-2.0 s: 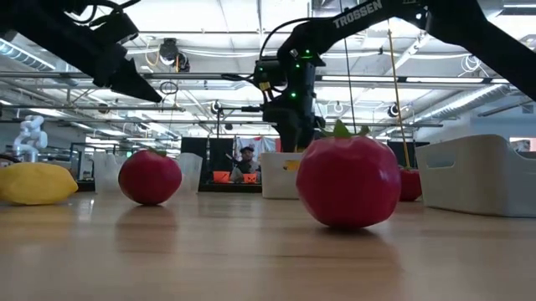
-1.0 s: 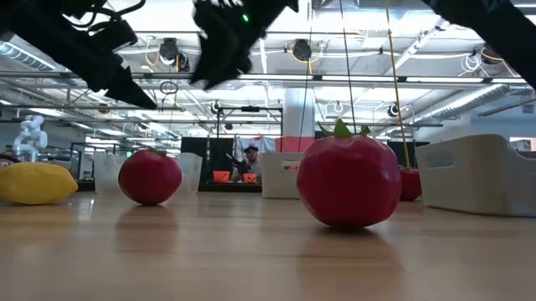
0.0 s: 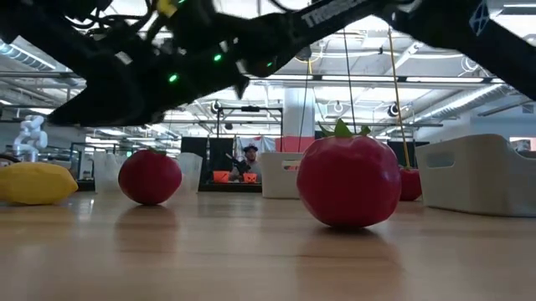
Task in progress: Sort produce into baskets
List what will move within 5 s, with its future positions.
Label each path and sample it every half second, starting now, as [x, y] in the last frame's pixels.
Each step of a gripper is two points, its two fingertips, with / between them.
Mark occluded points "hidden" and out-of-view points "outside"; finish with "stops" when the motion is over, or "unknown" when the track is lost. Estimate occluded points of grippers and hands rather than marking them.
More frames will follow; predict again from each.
yellow lemon: [34, 183] [27, 183] [20, 182] [13, 182] [15, 167] [93, 117] [219, 126] [279, 143] [294, 162] [299, 169] [299, 169]
red tomato: [150, 177] [185, 177] [219, 177] [228, 178] [226, 178] [219, 177] [239, 178] [221, 178] [230, 179] [228, 179] [234, 179]
robot's left gripper: [138, 97]/[147, 102] [135, 99]/[144, 104] [137, 96]/[146, 101] [137, 96]/[146, 101] [137, 96]/[146, 102] [137, 97]/[147, 102] [139, 97]/[148, 102] [139, 98]/[148, 102] [150, 102]/[157, 105] [169, 92]/[172, 90] [197, 117]/[194, 114]
robot's right gripper: [53, 114]/[80, 118] [1, 146]/[38, 145] [4, 201]/[41, 191] outside/[32, 182] outside/[25, 182] [81, 111]/[94, 119] [222, 118]/[227, 121] [280, 141]/[286, 142] [299, 142]/[307, 144] [296, 129]/[307, 132] [290, 66]/[298, 66]

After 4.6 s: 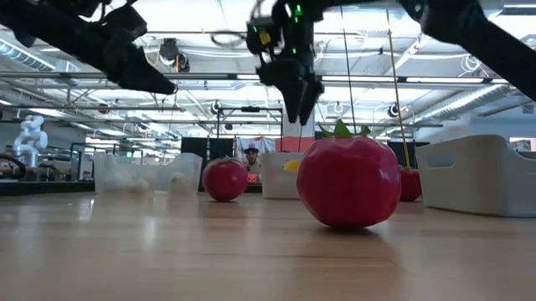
red tomato: [225, 179] [236, 179] [238, 179] [237, 179] [233, 179] [228, 179] [232, 179] [236, 179] [240, 180] stops
robot's left gripper: [174, 92]/[175, 89] [200, 126]/[196, 126] [227, 125]/[223, 126] [232, 116]/[229, 116] [230, 118]/[230, 119] [225, 119]/[231, 120] [229, 138]/[235, 140] [250, 167]/[254, 172] [248, 182]/[253, 190] [252, 177]/[258, 184] [250, 181]/[256, 186]
robot's right gripper: [293, 124]/[303, 126] [292, 42]/[303, 45] outside outside outside outside outside outside outside [326, 28]/[341, 25] [383, 77]/[392, 84]

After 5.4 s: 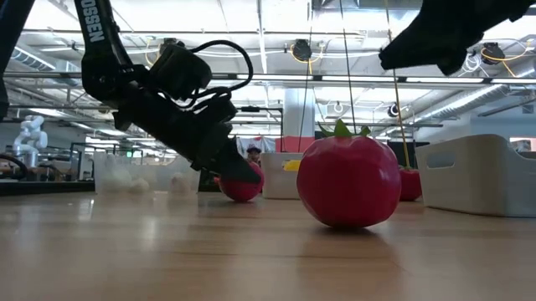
red tomato: [241, 180] [290, 121] [388, 59] [452, 72] [461, 87] hidden hidden hidden hidden hidden hidden
robot's left gripper: [248, 184]/[257, 184] [286, 130]/[297, 110] [402, 59]/[431, 26] [461, 82]/[502, 54] [443, 94]/[492, 67] [440, 92]/[489, 66] [348, 72]/[375, 49] [352, 41]/outside [351, 94]/[378, 62] [349, 118]/[383, 83] [360, 163]/[402, 146]
robot's right gripper: [380, 60]/[381, 67] [405, 12]/[403, 20] outside/[406, 5] outside/[407, 2] outside outside/[407, 2] outside outside stops

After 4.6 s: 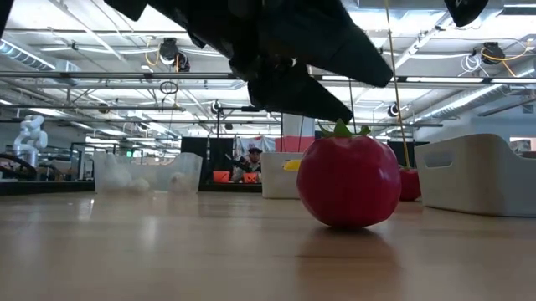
red tomato: [348, 180] [348, 180] [348, 180] [359, 137] [380, 96] [414, 86] [465, 104] hidden hidden hidden hidden
robot's left gripper: [351, 117]/[385, 80] [360, 178]/[403, 169] [361, 184]/[404, 180] [369, 174]/[406, 166] [375, 96]/[412, 74] [410, 91]/[445, 63] [474, 101]/[523, 70] [466, 102]/[529, 70] [468, 92]/[534, 61] [344, 17]/[359, 29] [204, 2]/[200, 17]

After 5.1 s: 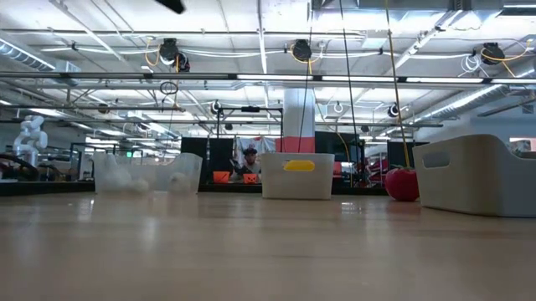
red tomato: hidden hidden hidden hidden hidden hidden hidden [459, 135] [457, 147] [454, 162] [452, 174]
robot's left gripper: outside/[185, 12] [170, 26]/[169, 38] [187, 16]/[184, 22] [186, 20]/[178, 21] [186, 21]/[177, 22] [186, 21]/[178, 21] [186, 20]/[178, 21] [186, 20]/[178, 20] [188, 19]/[180, 17] [189, 22]/[178, 14] [194, 33]/[185, 32]
robot's right gripper: outside outside outside outside outside outside outside/[514, 102] [464, 132]/[460, 124] [455, 134]/[451, 124] [400, 132]/[407, 129] [382, 139]/[395, 139]

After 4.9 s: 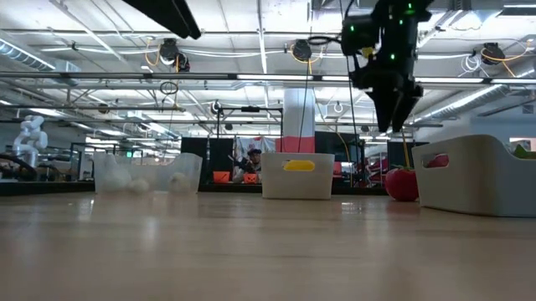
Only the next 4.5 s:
red tomato: [404, 184] [404, 184] [404, 184] [411, 184] [414, 184] [419, 163] [433, 110] [445, 68] hidden hidden
robot's left gripper: [201, 37]/[189, 36] [168, 43]/[164, 41] [165, 73]/[159, 73] [168, 70]/[162, 70] [169, 68]/[163, 68] [165, 58]/[160, 60] [147, 51]/[137, 49] [142, 78]/[130, 76] [154, 77]/[142, 70] [158, 85]/[142, 78]
robot's right gripper: [384, 132]/[396, 131] [392, 164]/[406, 164] [384, 179]/[406, 180] [401, 197]/[427, 196] [398, 196]/[421, 195] [394, 189]/[414, 192] [367, 130]/[386, 138] [443, 82]/[456, 91] [492, 124]/[508, 125] [490, 124]/[507, 125]

